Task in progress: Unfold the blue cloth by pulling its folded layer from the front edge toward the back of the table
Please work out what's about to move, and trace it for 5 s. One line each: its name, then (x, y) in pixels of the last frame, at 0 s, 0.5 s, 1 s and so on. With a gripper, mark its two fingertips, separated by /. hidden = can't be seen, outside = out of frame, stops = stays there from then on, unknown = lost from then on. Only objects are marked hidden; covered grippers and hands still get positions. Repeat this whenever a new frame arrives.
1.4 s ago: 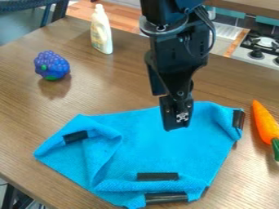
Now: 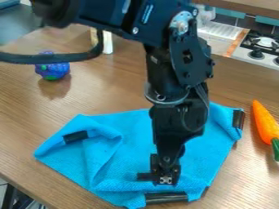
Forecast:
blue cloth with black tape: (146, 153) (146, 153) (146, 153) (146, 152) (145, 152) (144, 146) (146, 133) (150, 128) (151, 123) stops
black robot gripper: (166, 184)/(156, 161) (156, 190)/(149, 169) (150, 193)/(145, 179) (148, 192)/(144, 185) (147, 143)/(143, 138) (149, 98)/(145, 95) (146, 71)/(141, 69) (142, 65)/(138, 63) (138, 57)/(133, 55) (133, 56)/(129, 53) (129, 57)/(119, 47)

